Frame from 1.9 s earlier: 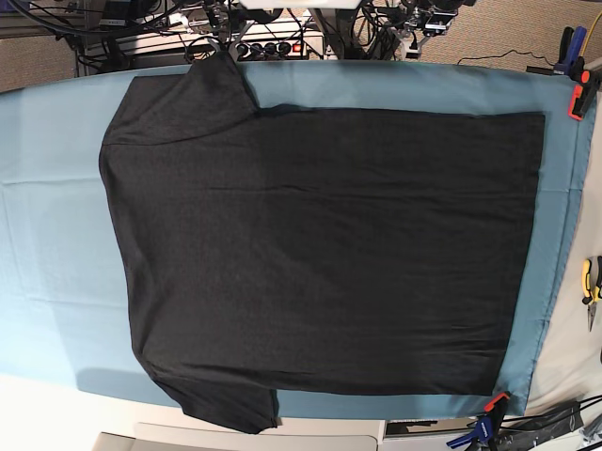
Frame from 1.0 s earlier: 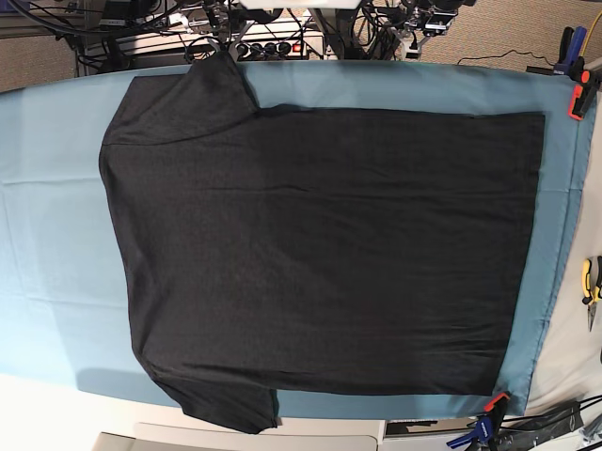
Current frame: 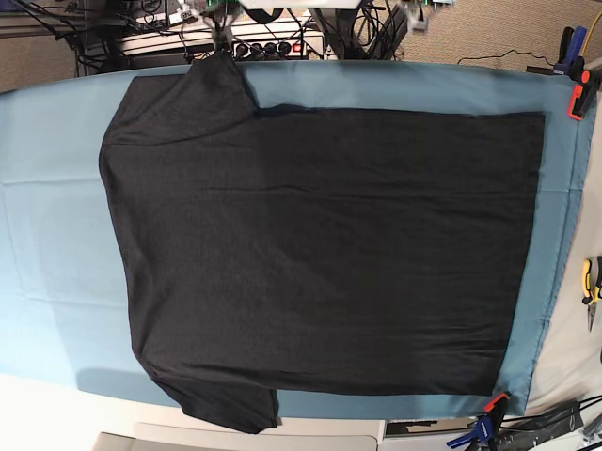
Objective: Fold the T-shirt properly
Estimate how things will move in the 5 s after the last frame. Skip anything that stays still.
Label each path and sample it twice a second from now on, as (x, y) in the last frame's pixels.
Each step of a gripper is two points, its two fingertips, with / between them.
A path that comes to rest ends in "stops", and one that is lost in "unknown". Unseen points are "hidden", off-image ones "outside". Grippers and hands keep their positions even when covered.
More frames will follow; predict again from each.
robot's left gripper: outside outside outside (451, 52)/(450, 52) (446, 123)/(445, 123) (469, 140)/(468, 140) (473, 130)/(456, 126) (518, 133)/(502, 132) (562, 134)/(547, 136) (564, 125)/(549, 127) (565, 125)/(550, 126)
robot's right gripper: (241, 3)/(240, 3) outside outside (81, 68)/(80, 68) (62, 153)/(62, 153) (64, 145)/(63, 145) (86, 125)/(74, 119) (11, 125)/(3, 117) (30, 115)/(25, 106) (105, 123)/(99, 119) (125, 114)/(118, 110)

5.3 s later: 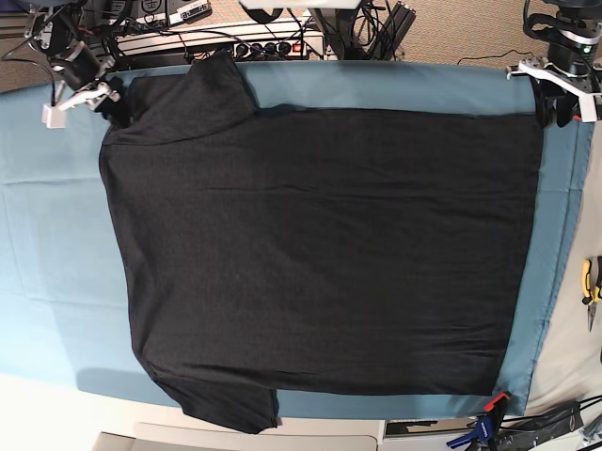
robot's left gripper: (565, 125)/(550, 126) (585, 134)/(569, 135) (545, 118)/(531, 120) (552, 137)/(540, 140) (551, 150)/(542, 155) (564, 141)/(553, 144) (554, 132)/(544, 136) (537, 131)/(528, 135) (538, 131)/(537, 131) (541, 125)/(541, 125) (538, 117)/(538, 117)
robot's right gripper: (140, 110)/(133, 106) (158, 101)/(157, 101) (158, 101)/(157, 101) (157, 100)/(157, 100) (157, 100)/(157, 100) (157, 100)/(157, 100) (157, 100)/(157, 100) (157, 101)/(157, 100) (157, 103)/(156, 102) (171, 99)/(170, 99) (130, 95)/(130, 96)

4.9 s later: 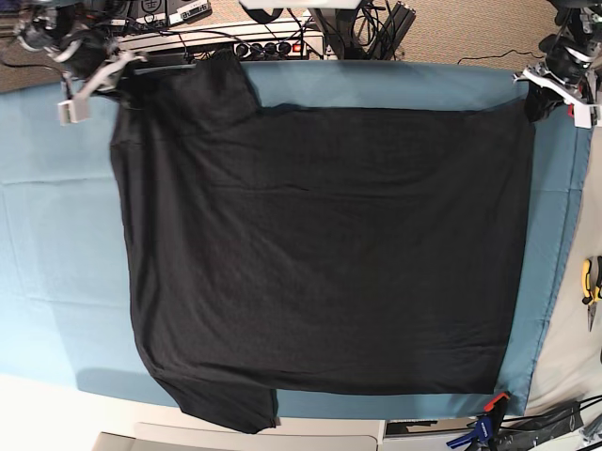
black T-shirt: (313, 241) (302, 223) (302, 210) (301, 201) (302, 195) (301, 190) (302, 188) (302, 188) (303, 192) (303, 208) (302, 217)
robot's left gripper: (539, 120)/(538, 120) (534, 99)/(533, 99) (534, 78)/(533, 78) (530, 66)/(529, 66) (546, 69)/(546, 69) (546, 67)/(545, 67) (545, 57)/(544, 57) (544, 69)/(543, 69) (553, 94)/(552, 94) (567, 120)/(566, 120) (555, 134)/(555, 134)
robot's right gripper: (149, 95)/(148, 95) (101, 80)/(100, 80) (106, 53)/(105, 53) (103, 39)/(102, 40) (110, 26)/(110, 26) (116, 13)/(115, 13) outside (125, 19)/(124, 19) (124, 57)/(124, 57) (112, 99)/(111, 99) (103, 131)/(102, 131)

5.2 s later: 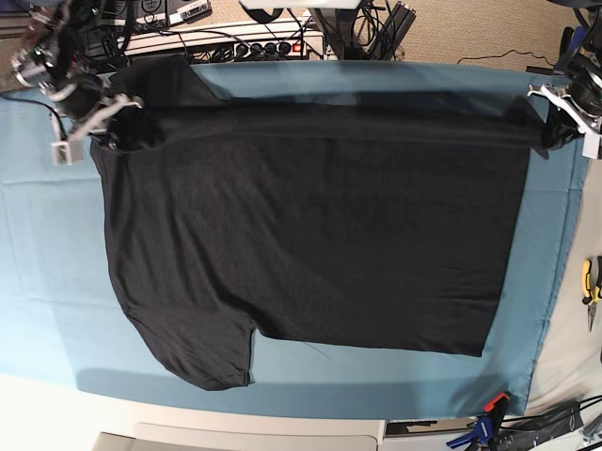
black T-shirt: (302, 220) (301, 224) (301, 227) (300, 231) stops
robot's left gripper: (553, 148)/(553, 148) (555, 160)/(555, 160) (537, 160)/(536, 160) (519, 171)/(518, 171) (521, 188)/(520, 187) (529, 203)/(528, 202) (528, 203)/(528, 202) (543, 208)/(519, 200) (549, 206)/(524, 199) (578, 191)/(555, 192) (573, 192)/(550, 193)
robot's right gripper: (131, 137)/(130, 137) (116, 170)/(115, 170) (113, 188)/(112, 188) (110, 184)/(109, 184) (109, 185)/(108, 185) (109, 185)/(108, 185) (109, 184)/(108, 184) (103, 195)/(84, 191) (106, 189)/(87, 185) (52, 135)/(40, 124) (93, 154)/(86, 142)

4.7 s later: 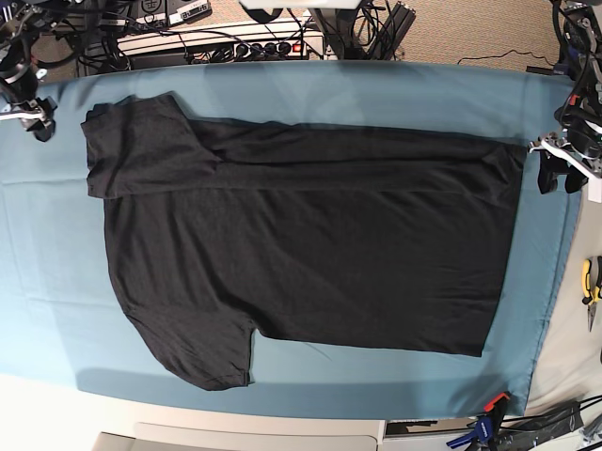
black T-shirt: (299, 235) (299, 235) (299, 235) (299, 235) (299, 235) (300, 233) (299, 220) (289, 196) (288, 192) stops
robot's left gripper: (573, 192)/(550, 192) (573, 192)/(550, 193) (552, 165)/(532, 169) (537, 164)/(521, 173) (529, 161)/(515, 169) (523, 160)/(521, 161) (523, 131)/(521, 132) (527, 109)/(524, 109) (525, 104)/(523, 105) (525, 103)/(519, 103) (531, 101)/(516, 102)
robot's right gripper: (57, 134)/(47, 122) (110, 157)/(103, 147) (121, 147)/(120, 146) (121, 146)/(120, 145) (121, 146)/(120, 145) (123, 146)/(122, 145) (112, 110)/(111, 110) (72, 109)/(70, 108) (71, 104)/(70, 104) (72, 104)/(69, 104) (73, 108)/(61, 105)

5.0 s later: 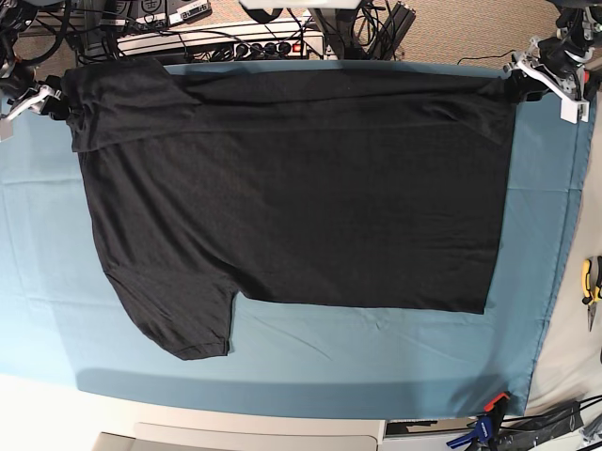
robot's left gripper: (531, 101)/(516, 102) (553, 104)/(537, 106) (595, 179)/(577, 178) (591, 248)/(572, 246) (555, 311)/(540, 315) (502, 315)/(492, 324) (507, 285)/(496, 293) (484, 290)/(474, 298) (485, 307)/(479, 312) stops
robot's right gripper: (73, 108)/(61, 105) (70, 111)/(58, 108) (46, 188)/(33, 185) (73, 258)/(56, 258) (117, 262)/(102, 258) (133, 283)/(118, 278) (133, 283)/(118, 279) (134, 283)/(118, 279) (133, 283)/(118, 279) (132, 284)/(119, 281) (113, 306)/(93, 301)

